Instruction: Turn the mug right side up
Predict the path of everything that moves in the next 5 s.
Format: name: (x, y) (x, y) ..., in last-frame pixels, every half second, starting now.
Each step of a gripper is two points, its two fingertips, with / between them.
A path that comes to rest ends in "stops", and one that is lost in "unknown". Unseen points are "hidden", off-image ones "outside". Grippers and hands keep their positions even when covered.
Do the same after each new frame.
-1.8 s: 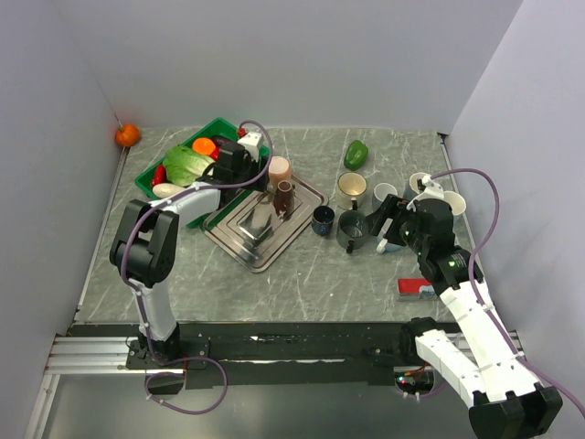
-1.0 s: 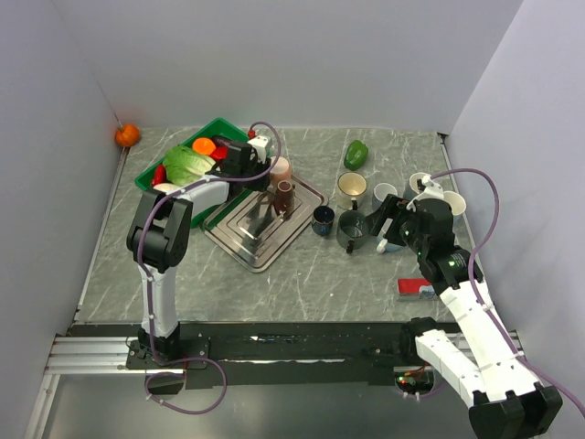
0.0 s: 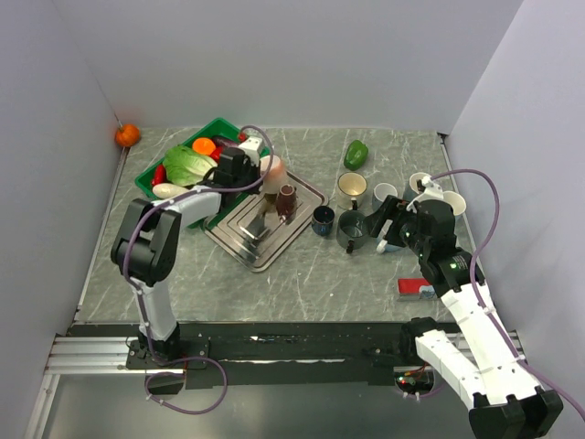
pink mug: (272, 173) (290, 158) (308, 144) (312, 145) (312, 146) (312, 148) (360, 159) (428, 195) (432, 229) hidden hidden
robot's left gripper: (261, 181)/(261, 182) (265, 152)/(265, 153) (290, 160)/(290, 160) (298, 166)/(298, 167) (301, 170)/(301, 170) (301, 170)/(301, 171) (297, 170)/(305, 177) (291, 181)/(307, 184) (288, 184)/(306, 186) (286, 184)/(304, 185) (281, 184)/(301, 184)
robot's right gripper: (366, 219)/(389, 225) (349, 213)/(370, 216) (313, 207)/(323, 200) (303, 191)/(312, 178) (303, 178)/(310, 170) (306, 175)/(307, 173) (352, 179)/(355, 179) (422, 215)/(426, 217) (423, 249)/(427, 251) (419, 255)/(422, 258) (414, 253)/(419, 258)

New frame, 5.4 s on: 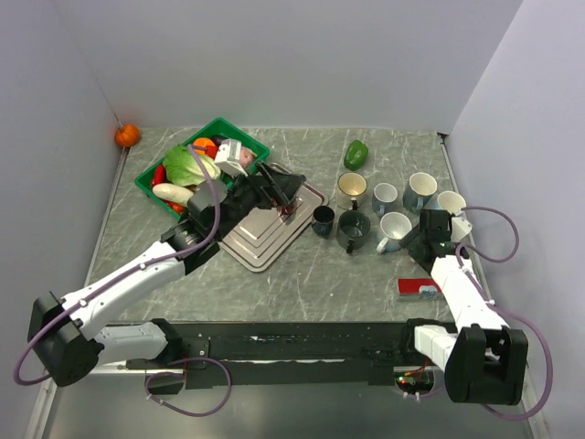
small brown mug: (286, 199) (286, 199) (286, 199) (287, 198) (288, 194) (289, 190) (294, 192) (300, 203) (304, 210) (304, 210) (316, 224)
robot's left gripper: (280, 178)/(303, 176) (280, 182)/(309, 179) (274, 189)/(302, 189) (270, 195)/(295, 196) (274, 197)/(293, 197) (268, 195)/(288, 194) (283, 188)/(300, 189) (297, 201)/(308, 205) (300, 203)/(309, 207) (293, 198)/(309, 205) (241, 191)/(268, 189)
robot's right gripper: (408, 245)/(426, 263) (406, 210)/(428, 228) (384, 206)/(406, 219) (379, 205)/(401, 216) (377, 205)/(399, 216) (363, 207)/(384, 216) (330, 210)/(346, 208) (319, 198)/(329, 189) (313, 198)/(316, 194) (314, 196)/(314, 196) (322, 210)/(322, 209)

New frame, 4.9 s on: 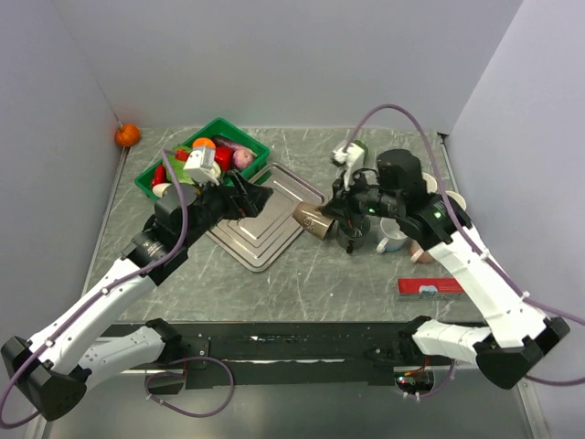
small brown mug: (314, 219) (337, 254) (339, 263) (340, 268) (339, 272) (337, 273) (337, 273) (337, 273) (337, 273) (333, 265) (323, 259)
robot's left gripper: (245, 190)/(271, 189) (214, 194)/(243, 188) (204, 192)/(234, 187) (207, 197)/(238, 192) (208, 197)/(238, 193) (207, 197)/(237, 194) (199, 197)/(229, 194) (212, 200)/(241, 198) stops
robot's right gripper: (322, 209)/(323, 208) (330, 243)/(330, 242) (329, 254)/(330, 254) (330, 264)/(331, 263) (325, 270)/(329, 261) (313, 271)/(325, 247) (324, 230)/(347, 218) (341, 263)/(360, 263) (341, 261)/(351, 262) (344, 262)/(345, 261) (336, 253)/(337, 253)

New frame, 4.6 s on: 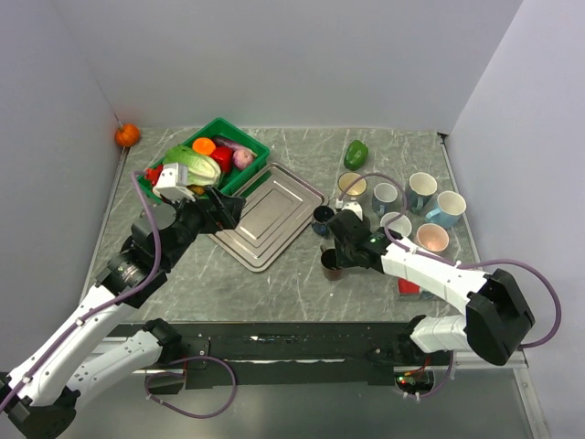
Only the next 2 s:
small brown mug: (332, 263) (322, 259) stops
robot's left gripper: (214, 200)/(243, 198) (214, 200)/(244, 198) (214, 202)/(243, 201) (204, 206)/(235, 203) (181, 210)/(214, 205)
robot's right gripper: (343, 259)/(343, 259) (334, 252)/(334, 252) (318, 250)/(333, 243) (338, 220)/(371, 213) (408, 200)/(444, 206)

